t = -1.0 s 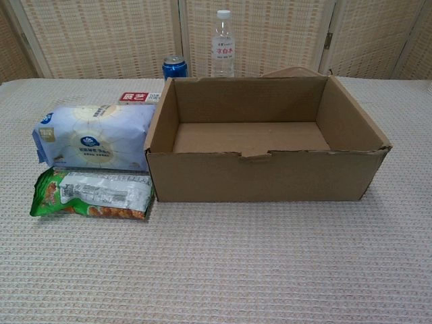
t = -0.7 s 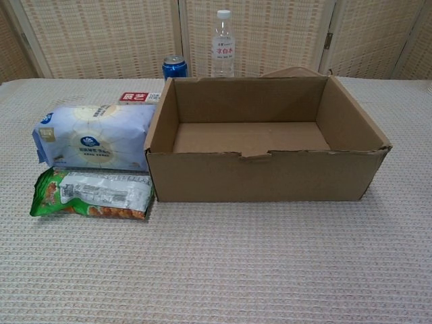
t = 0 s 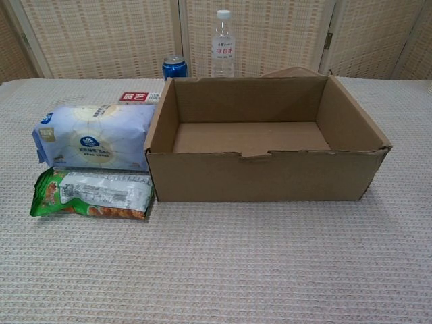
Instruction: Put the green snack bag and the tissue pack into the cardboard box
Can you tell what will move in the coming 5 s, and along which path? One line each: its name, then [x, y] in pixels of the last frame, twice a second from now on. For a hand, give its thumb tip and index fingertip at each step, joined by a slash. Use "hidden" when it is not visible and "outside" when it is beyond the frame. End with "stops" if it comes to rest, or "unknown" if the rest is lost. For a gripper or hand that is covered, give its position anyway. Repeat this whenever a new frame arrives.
green snack bag: [93, 194] [93, 194] [93, 194] [93, 194] [93, 194] [93, 194] [78, 194] [60, 172] [95, 74] [185, 75] [229, 120]
left robot hand: outside outside [52, 202]/[93, 148] [78, 204]/[115, 144] [75, 210]/[112, 155] [81, 212]/[110, 172] [80, 202]/[92, 178] [57, 178]/[68, 153] [96, 78]/[110, 52] [186, 78]/[196, 56] [224, 111]/[247, 68]

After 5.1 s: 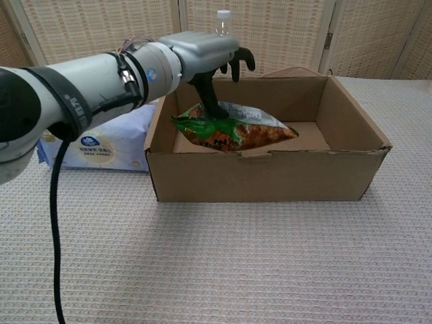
green snack bag: [234, 127] [224, 157] stops
light blue tissue pack: [95, 137] [95, 137] [95, 137] [95, 137] [95, 137] [92, 131] [74, 58] [166, 35] [245, 62] [248, 104] [236, 122]
left robot hand: [227, 115]/[253, 70] [166, 76]/[200, 14] [91, 109]/[130, 55] [75, 140]/[115, 93] [74, 151]/[107, 107] [79, 142]/[98, 101] [57, 67]/[84, 20] [143, 43]/[164, 0] [217, 75]/[239, 20] [197, 66]/[224, 14] outside

